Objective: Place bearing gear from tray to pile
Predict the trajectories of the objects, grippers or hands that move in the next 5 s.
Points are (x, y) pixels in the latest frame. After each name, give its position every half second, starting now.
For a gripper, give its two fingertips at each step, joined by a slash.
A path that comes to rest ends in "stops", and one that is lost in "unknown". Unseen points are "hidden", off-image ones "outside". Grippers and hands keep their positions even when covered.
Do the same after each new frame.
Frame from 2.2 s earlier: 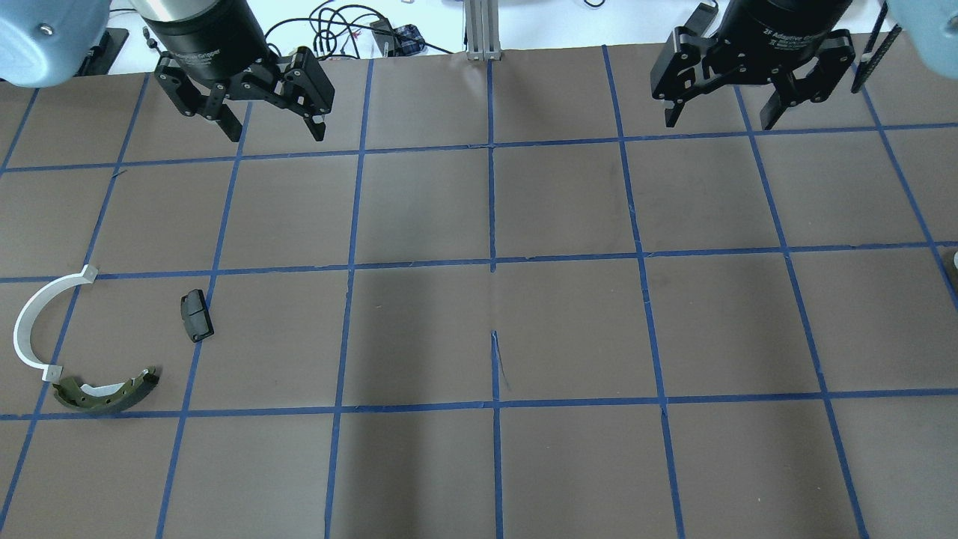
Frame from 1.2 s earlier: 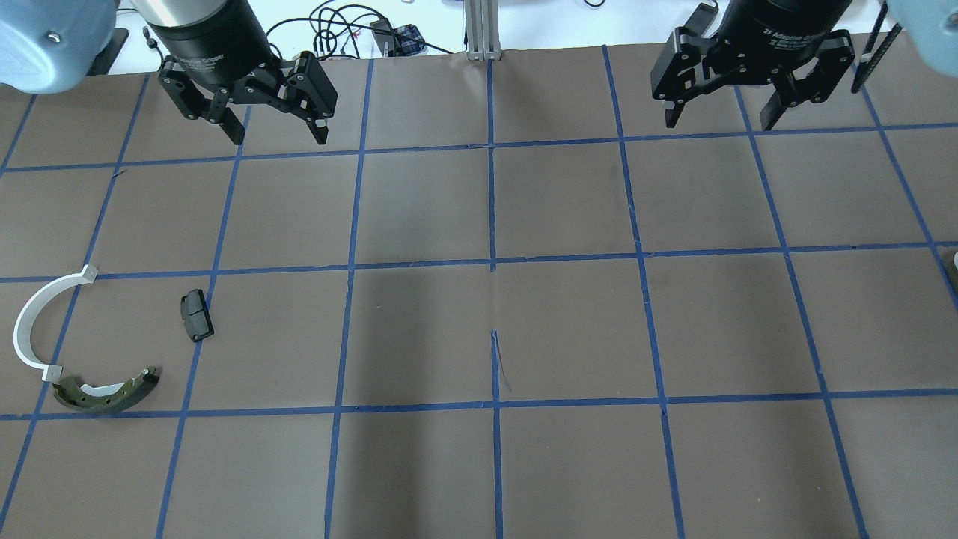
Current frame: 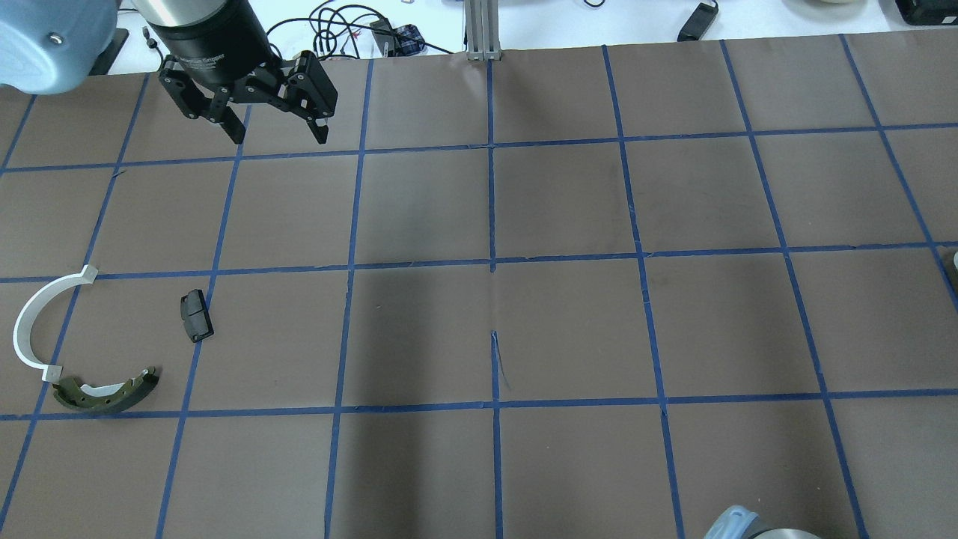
small black bearing gear: hidden hidden hidden hidden hidden hidden hidden hidden (750, 220) (581, 235) (515, 248)
robot's right gripper: outside outside outside outside outside outside outside outside (794, 221)/(814, 223) (570, 230)/(587, 234) (486, 259)/(500, 263)

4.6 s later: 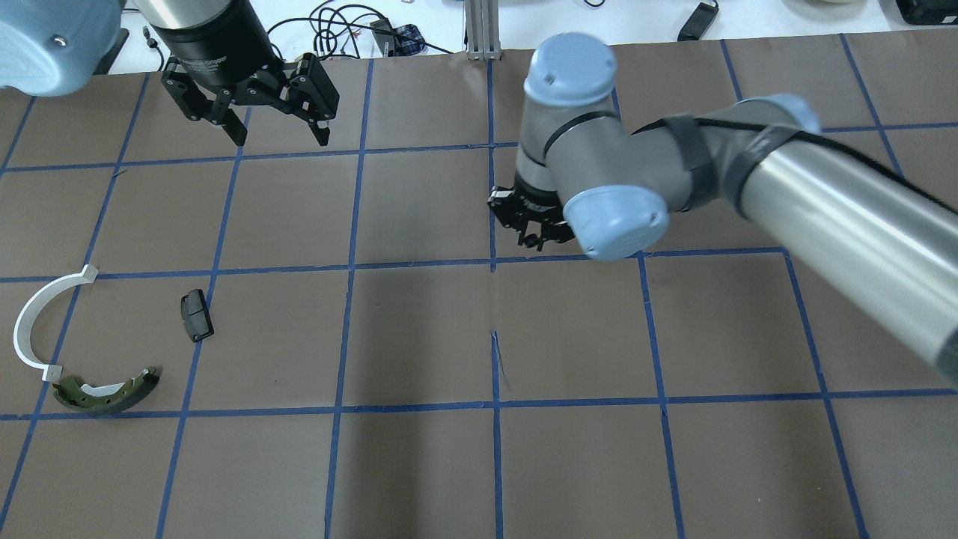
small black bearing gear: (530, 240) (510, 251) (490, 262) (481, 266) (481, 266) (481, 266) (481, 266) (480, 266) (472, 264) (394, 255) (269, 262)
robot's left gripper: (248, 141)/(323, 140) (248, 141)/(323, 140) (250, 149)/(325, 148) (331, 155)/(398, 151) (430, 196)/(487, 195) (460, 244)/(512, 243) (458, 258)/(507, 256) (462, 266)/(495, 264) (465, 269)/(480, 269) (404, 252)/(418, 252) (257, 265)/(271, 266)
robot's right gripper: (533, 238)/(548, 243) (485, 260)/(499, 265) (503, 236)/(548, 248) (663, 195)/(734, 198) (895, 204)/outside outside outside outside outside outside outside

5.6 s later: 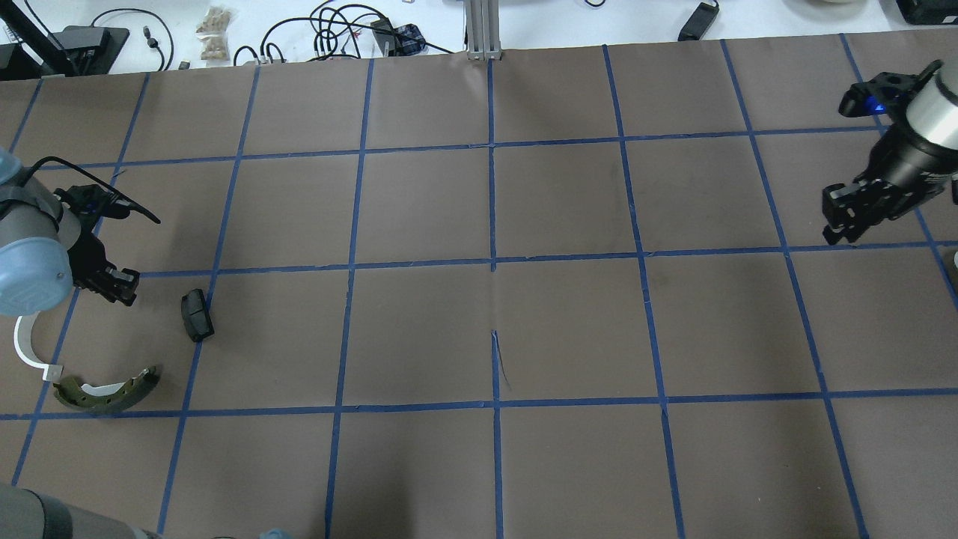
small black bearing gear: (838, 235) (721, 247) (604, 258) (488, 269) stops
robot's left gripper: (121, 299)/(135, 301) (105, 321)/(117, 323) (109, 313)/(122, 315) (101, 297)/(137, 299) (120, 276)/(171, 272) (196, 261)/(249, 250) (314, 255)/(368, 249) (398, 249)/(453, 243) (448, 266)/(501, 258) (458, 271)/(507, 265) (471, 274)/(499, 271)
robot's right gripper: (843, 238)/(859, 236) (674, 240)/(691, 241) (520, 257)/(533, 261) (490, 267)/(508, 273) (509, 211)/(564, 226) (596, 166)/(671, 177) (618, 161)/(702, 168) (626, 160)/(709, 163) (640, 158)/(726, 159) (638, 151)/(723, 149) (636, 142)/(720, 140)

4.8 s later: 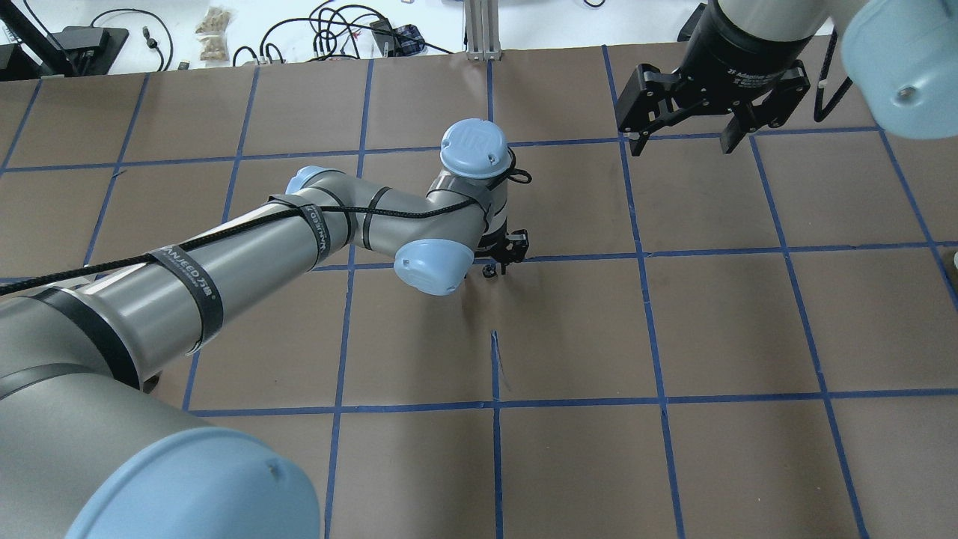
small black bearing gear: (488, 269) (485, 265) (414, 232) (272, 233) (182, 261) (155, 283) (136, 300) stops
robot's left gripper: (464, 273)/(504, 268) (479, 270)/(492, 269) (416, 231)/(430, 229) (262, 230)/(277, 228) (158, 275)/(172, 274) (137, 301)/(151, 300) (136, 302)/(149, 301) (130, 307)/(143, 307) (108, 297)/(142, 296) (114, 247)/(153, 247) (192, 194)/(240, 193)

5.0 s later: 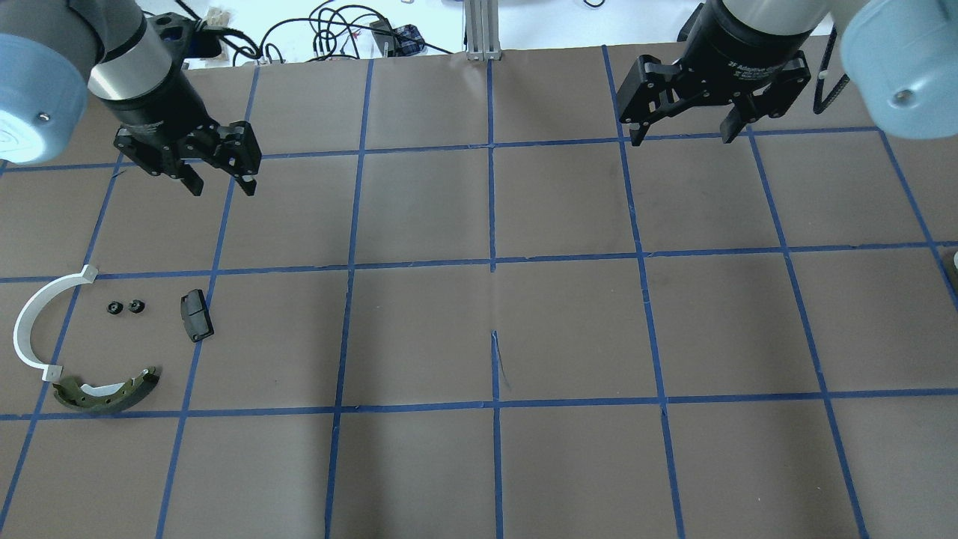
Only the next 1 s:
robot's left gripper: (200, 192)/(248, 192) (267, 201)/(321, 200) (245, 187)/(304, 183)

